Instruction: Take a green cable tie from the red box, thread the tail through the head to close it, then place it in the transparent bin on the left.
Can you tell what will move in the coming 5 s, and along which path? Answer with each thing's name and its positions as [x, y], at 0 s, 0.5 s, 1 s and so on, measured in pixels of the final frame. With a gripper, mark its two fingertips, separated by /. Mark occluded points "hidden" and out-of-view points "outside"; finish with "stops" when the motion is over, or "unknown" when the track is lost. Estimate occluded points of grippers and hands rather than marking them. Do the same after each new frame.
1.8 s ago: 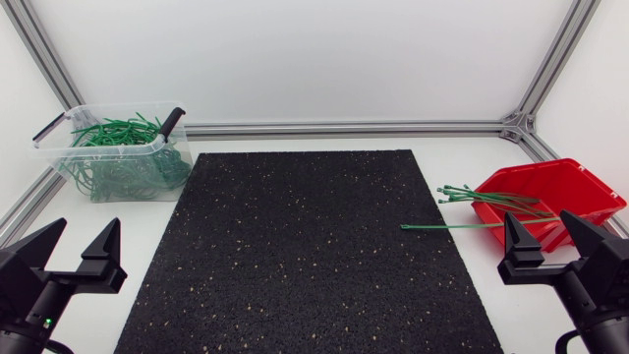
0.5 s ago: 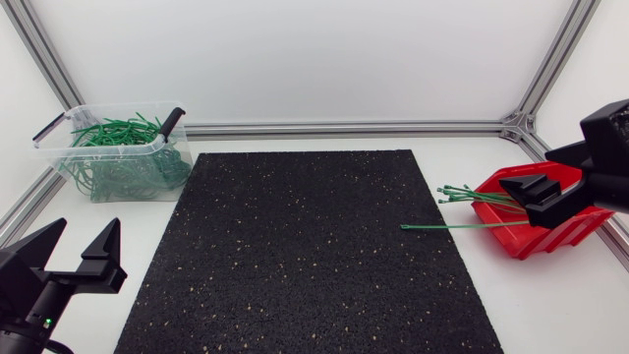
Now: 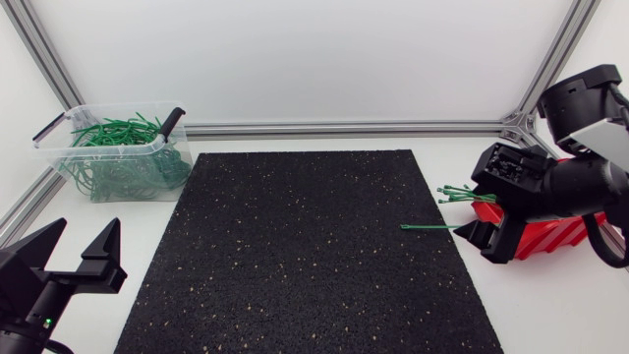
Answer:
green cable tie: [486, 225] [486, 225] [486, 225] [486, 225] [486, 225] [492, 224] [489, 217] [470, 193] [444, 175] [402, 193] [370, 195]
robot's left gripper: [67, 220]/[124, 220] [67, 220]/[124, 220] [67, 220]/[124, 220] [67, 220]/[124, 220] [67, 220]/[124, 220] [67, 220]/[124, 220] [67, 220]/[124, 220] [80, 229]/[133, 227] [119, 223]/[164, 218] [179, 215]/[215, 199] [232, 219]/[264, 189]
robot's right gripper: [451, 236]/[472, 193] [439, 246]/[450, 213] [440, 231]/[447, 208] [440, 231]/[444, 215] [442, 231]/[444, 219] [446, 233]/[446, 232] [448, 209]/[448, 208] [435, 168]/[435, 168] [405, 160]/[405, 160] [356, 177]/[356, 177] [328, 184]/[328, 184]

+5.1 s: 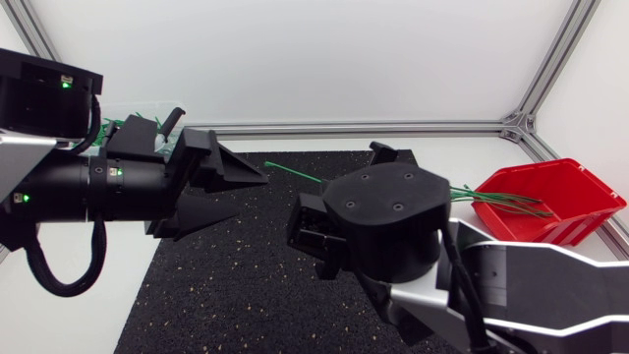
green cable tie: [364, 195] [348, 202] [344, 209] [334, 216] [316, 225] [292, 233] [291, 237] [291, 241] [296, 252] [302, 250] [297, 250]
robot's left gripper: [239, 214]/[270, 181] [256, 195]/[278, 163] [259, 192]/[271, 173] [258, 186]/[261, 181] [257, 180]/[257, 180] [245, 164]/[245, 164] [253, 174]/[253, 174] [264, 188]/[264, 188] [266, 192]/[266, 192] [257, 176]/[270, 183] [255, 171]/[269, 182]
robot's right gripper: [323, 182]/[323, 182] [305, 185]/[305, 185] [298, 189]/[298, 189] [290, 198]/[290, 198] [285, 207]/[290, 190] [301, 217]/[313, 178] [282, 240]/[294, 201] [274, 249]/[278, 227] [276, 239]/[276, 236] [280, 234]/[280, 234] [274, 222]/[274, 222]

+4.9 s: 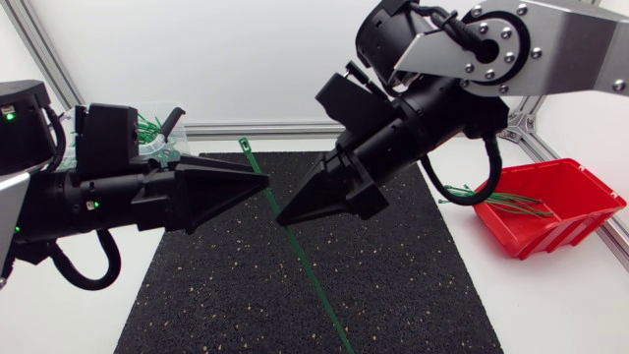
green cable tie: [299, 250] [292, 252] [289, 255] [291, 257] [292, 258] [291, 260] [292, 260] [284, 250] [274, 238] [266, 229] [269, 230]
robot's left gripper: [255, 173]/[270, 184] [257, 156]/[261, 160] [267, 171]/[266, 172] [274, 185]/[274, 181] [276, 185]/[276, 179] [275, 177]/[275, 172] [277, 176]/[277, 175] [276, 171]/[276, 170] [253, 136]/[253, 136] [250, 140]/[250, 140] [267, 140]/[267, 140]
robot's right gripper: [274, 224]/[274, 224] [270, 220]/[270, 220] [271, 225]/[271, 225] [273, 226]/[273, 226] [276, 224]/[276, 224] [276, 228]/[276, 228] [276, 228]/[276, 228] [274, 229]/[274, 229] [275, 229]/[284, 208] [316, 225]/[329, 190] [319, 190]/[327, 139]

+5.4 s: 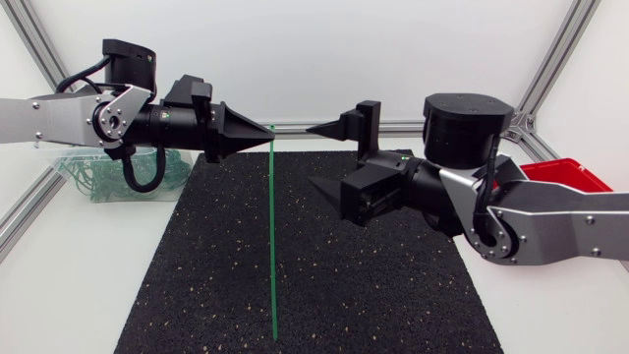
green cable tie: [272, 232] [276, 239] [276, 243] [275, 247] [275, 251] [276, 254] [283, 249] [290, 244] [288, 253] stops
robot's left gripper: [276, 139]/[276, 139] [284, 145]/[284, 145] [284, 152]/[284, 151] [287, 155]/[287, 155] [287, 157]/[288, 156] [288, 159]/[288, 159] [286, 164]/[286, 164] [286, 174]/[286, 174] [285, 189]/[286, 189] [287, 191]/[287, 191] [293, 202]/[293, 202]
robot's right gripper: [308, 180]/[306, 127] [279, 227]/[259, 187] [278, 312]/[250, 293] [273, 326]/[255, 316] [269, 323]/[262, 319] [266, 324]/[265, 323] [269, 300]/[269, 300] [282, 294]/[282, 294] [279, 313]/[279, 313] [279, 289]/[279, 289] [267, 247]/[267, 247]

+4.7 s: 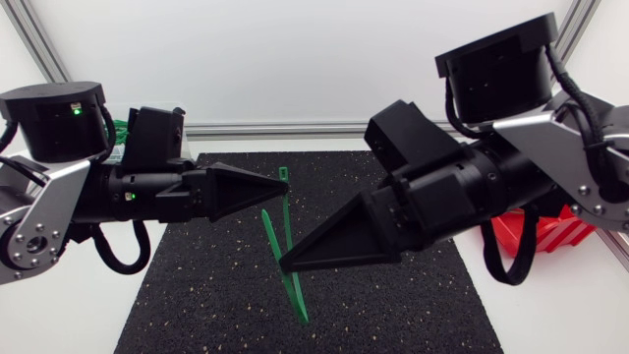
green cable tie: [288, 256] [292, 255] [297, 255] [301, 245] [306, 246] [312, 258] [317, 269] [316, 269] [315, 270] stops
robot's left gripper: [289, 191]/[289, 191] [294, 203]/[294, 203] [288, 203]/[288, 203] [288, 192]/[288, 192] [304, 185]/[304, 185] [303, 188]/[304, 188] [302, 188]/[302, 188] [300, 190]/[300, 190] [302, 195]/[302, 195] [299, 196]/[299, 196] [297, 197]/[297, 197]
robot's right gripper: [275, 269]/[275, 269] [268, 237]/[268, 237] [286, 213]/[286, 213] [286, 222]/[286, 222] [303, 220]/[303, 220] [310, 237]/[310, 237] [290, 246]/[290, 246] [294, 241]/[294, 241] [292, 241]/[292, 241] stops

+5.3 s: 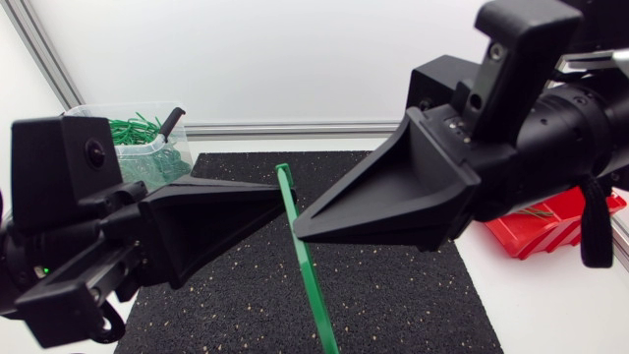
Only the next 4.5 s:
green cable tie: [311, 272] [308, 270] [308, 270] [308, 271] [308, 271] [308, 271] [308, 272] [313, 277] [325, 289] [335, 301]
robot's left gripper: [297, 198]/[298, 199] [293, 197]/[293, 197] [293, 197]/[293, 197] [293, 198]/[293, 198] [293, 199]/[293, 199] [293, 198]/[293, 198] [294, 199]/[294, 199] [302, 207]/[302, 207] [317, 230]/[317, 230] [319, 251]/[319, 251]
robot's right gripper: [287, 234]/[287, 234] [289, 232]/[289, 232] [290, 234]/[290, 234] [290, 236]/[290, 236] [290, 235]/[290, 235] [290, 237]/[290, 237] [290, 237]/[290, 237] [290, 238]/[290, 238] [304, 221]/[304, 221] [299, 233]/[299, 233]

